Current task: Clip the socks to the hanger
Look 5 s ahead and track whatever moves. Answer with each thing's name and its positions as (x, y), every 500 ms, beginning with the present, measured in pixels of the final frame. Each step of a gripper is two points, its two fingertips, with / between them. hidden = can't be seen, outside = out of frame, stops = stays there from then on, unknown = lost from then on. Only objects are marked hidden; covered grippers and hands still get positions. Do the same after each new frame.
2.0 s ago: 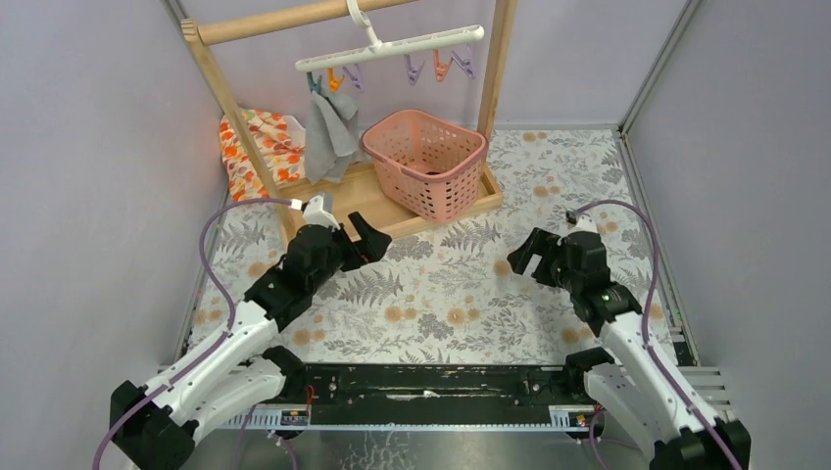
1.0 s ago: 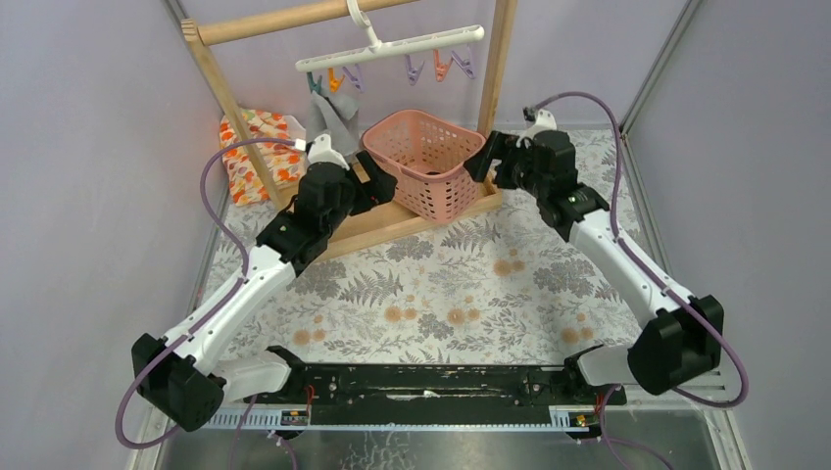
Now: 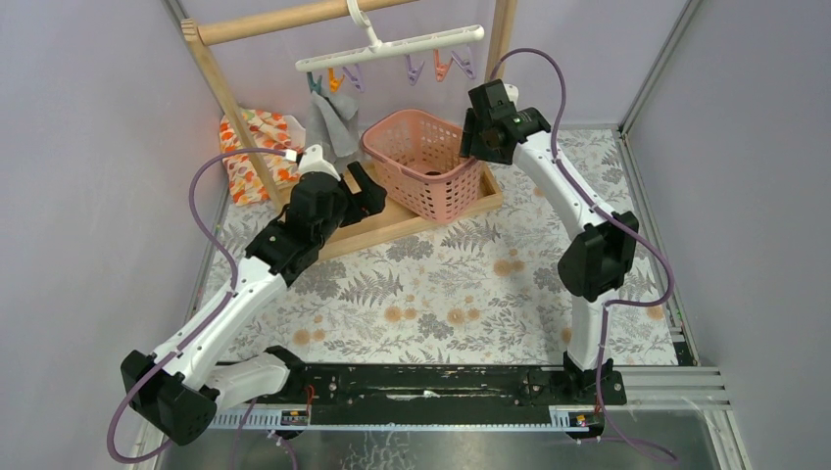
pink laundry basket: (425, 165) (418, 172) (454, 183) (527, 191) (561, 193) stops
black sock: (432, 177) (423, 186) (455, 196) (524, 206) (554, 212) stops
left gripper: (353, 164)/(386, 192) (353, 166)/(386, 195) (353, 168)/(387, 197) (356, 169)/(391, 198) (360, 171)/(393, 200) (361, 171)/(395, 199) (364, 170)/(398, 198) (372, 153)/(406, 178) (374, 128)/(411, 150) (372, 121)/(409, 138) (387, 100)/(420, 105)
right gripper: (462, 156)/(478, 158) (469, 157)/(479, 159) (512, 169)/(519, 173) (584, 195)/(590, 202) (608, 216)/(613, 224) (602, 213)/(610, 224) (601, 188)/(618, 209) (568, 169)/(591, 186) (530, 155)/(555, 168) (502, 143)/(525, 165) (506, 147)/(527, 174)

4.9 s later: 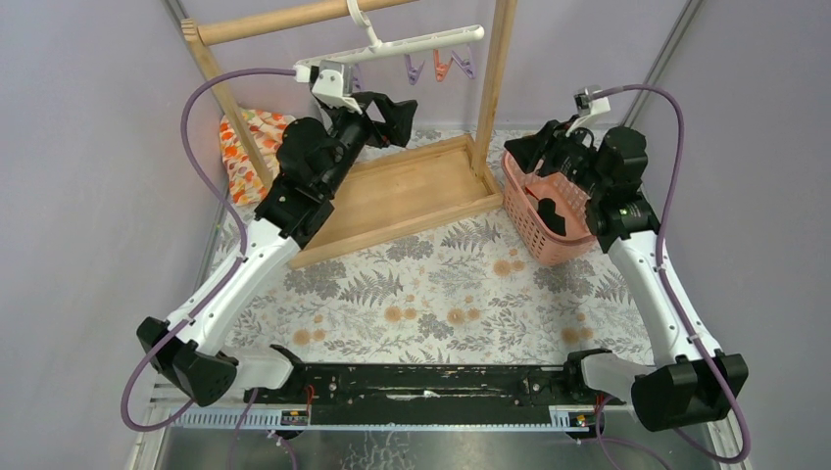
left gripper: (380, 95)/(415, 103) (413, 113)/(434, 109) (425, 105)/(438, 99) (416, 97)/(446, 102) (433, 75)/(489, 94) (444, 54)/(493, 75) (457, 43)/(498, 61) (448, 38)/(485, 55) (447, 43)/(481, 58) (445, 49)/(478, 62) (442, 65)/(471, 74)
right gripper: (505, 144)/(527, 171) (507, 158)/(528, 184) (505, 163)/(527, 190) (506, 164)/(528, 191) (511, 166)/(531, 195) (527, 175)/(545, 211) (535, 183)/(548, 220) (534, 186)/(548, 222) (530, 188)/(545, 222) (527, 191)/(542, 221) (529, 186)/(547, 210)

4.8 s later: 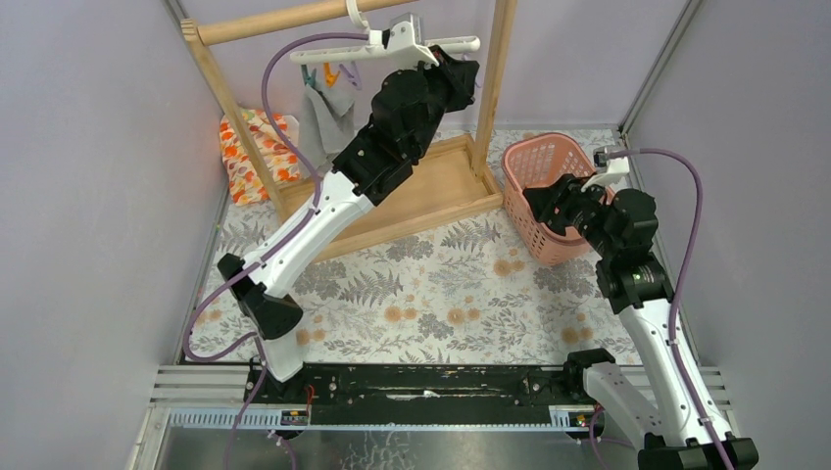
white clip hanger: (384, 51) (374, 53) (370, 53) (366, 53) (367, 54) (367, 55) (368, 55) (370, 55) stops
beige sock with red cuff: hidden (534, 204) (534, 204) (534, 204) (533, 202) (532, 201) (532, 201) (531, 201) hidden hidden (530, 162)
black sock: (552, 217) (552, 217) (552, 217) (552, 217) (554, 217) (557, 218) (556, 219) (553, 220) (552, 219) (549, 208) (540, 195)
grey socks: (327, 127) (326, 114) (321, 111) (317, 108) (320, 111) (317, 113) (320, 114) (318, 116) (328, 120) stops
left gripper: (444, 53)/(476, 65) (439, 87)/(461, 91) (435, 89)/(455, 94) (432, 90)/(450, 97) (436, 87)/(453, 93) (438, 86)/(456, 91) (438, 86)/(456, 91) (437, 85)/(454, 90) stops
right gripper: (525, 192)/(540, 221) (537, 174)/(561, 190) (535, 178)/(561, 190) (534, 182)/(560, 192) (535, 193)/(557, 205) (535, 200)/(558, 214) (526, 188)/(560, 203) (520, 186)/(559, 205) (525, 193)/(548, 207) (535, 176)/(543, 184) (537, 150)/(543, 158)

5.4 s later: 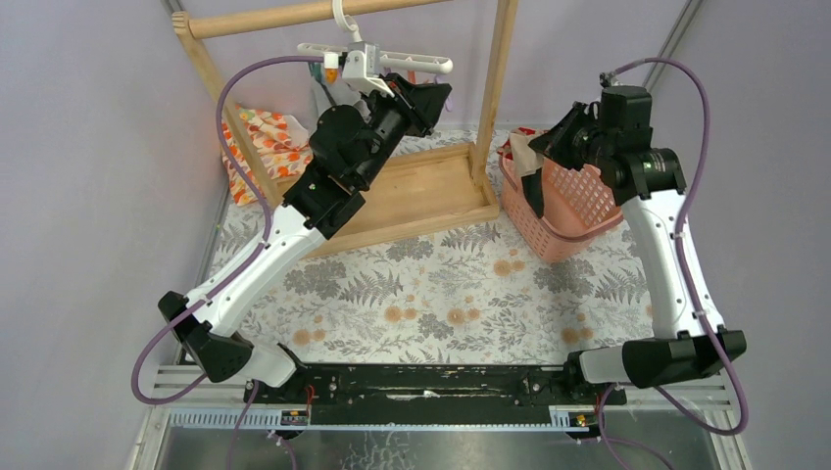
beige sock with red cuff: (521, 153) (508, 171) (510, 195) (504, 220) (479, 247) (479, 248) (479, 251) (478, 255) (478, 258) (477, 262) (477, 265)
black sock: (532, 192) (532, 210) (538, 216) (538, 221) (527, 225) hidden hidden hidden hidden hidden hidden
right gripper: (530, 143)/(536, 151) (518, 161)/(524, 167) (520, 185)/(526, 192) (521, 202)/(532, 212) (509, 207)/(534, 228) (479, 232)/(508, 248) (480, 235)/(508, 251) (481, 238)/(508, 254) (482, 241)/(508, 258) (483, 244)/(509, 261) (483, 247)/(509, 264)

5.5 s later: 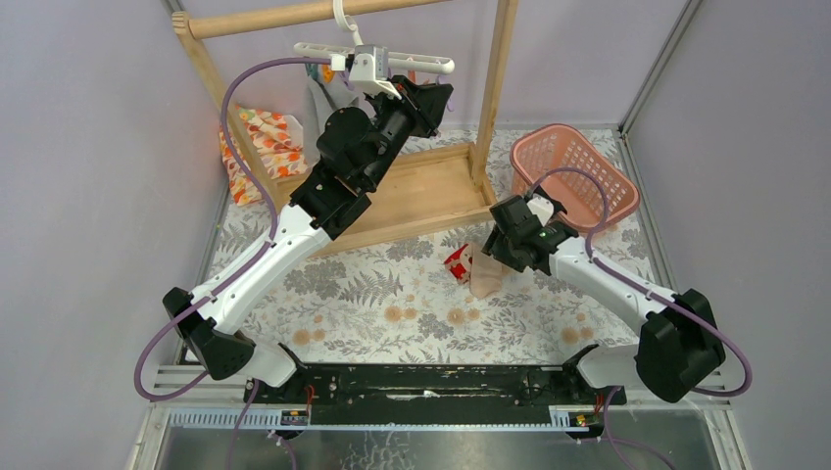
beige sock with red cuff: (476, 269) (476, 269) (476, 273) (478, 249) (483, 217) (498, 176) (482, 159) (472, 142) stops
right gripper: (484, 251)/(509, 267) (461, 243)/(483, 258) (440, 253)/(466, 267) (458, 236)/(470, 243) (476, 210)/(484, 216) (493, 171)/(499, 178) (477, 151)/(482, 158) (465, 130)/(470, 136) (466, 130)/(471, 136) (463, 128)/(468, 134) (461, 122)/(466, 127)

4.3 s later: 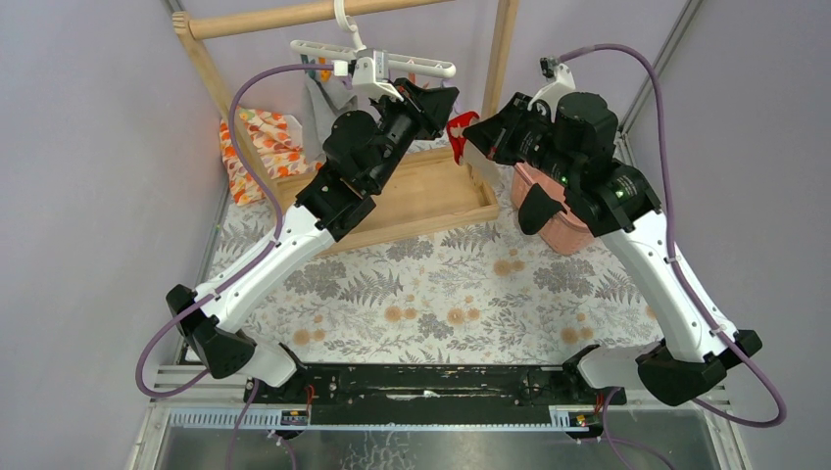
white clip hanger: (373, 58) (374, 58) (375, 58) (377, 60) (377, 61) (376, 58) (376, 56) (377, 56) (377, 56) (388, 48) (382, 52)
beige sock with red cuff: (473, 144) (474, 140) (470, 134) (476, 130) (478, 130) (480, 135) (480, 139) (439, 135) (439, 130) (452, 121) (481, 112)
grey socks: (328, 121) (328, 121) (334, 121) (331, 121) (334, 119) (331, 119) (331, 121) (334, 122) (335, 123) (328, 128) (321, 145)
left gripper: (440, 86)/(458, 90) (441, 86)/(460, 90) (441, 86)/(460, 88) (444, 88)/(462, 91) (444, 92)/(462, 96) (435, 103)/(478, 111) (437, 106)/(488, 114) (425, 96)/(468, 94) (341, 20)/(385, 26) (349, 40)/(385, 60) (346, 48)/(387, 64)
right gripper: (464, 131)/(469, 136) (462, 123)/(467, 129) (458, 118)/(464, 125) (465, 114)/(470, 121) (467, 116)/(473, 122) (471, 116)/(476, 123) (468, 118)/(478, 132) (487, 146)/(503, 174) (422, 153)/(445, 178) (427, 94)/(446, 117) (454, 70)/(472, 93)

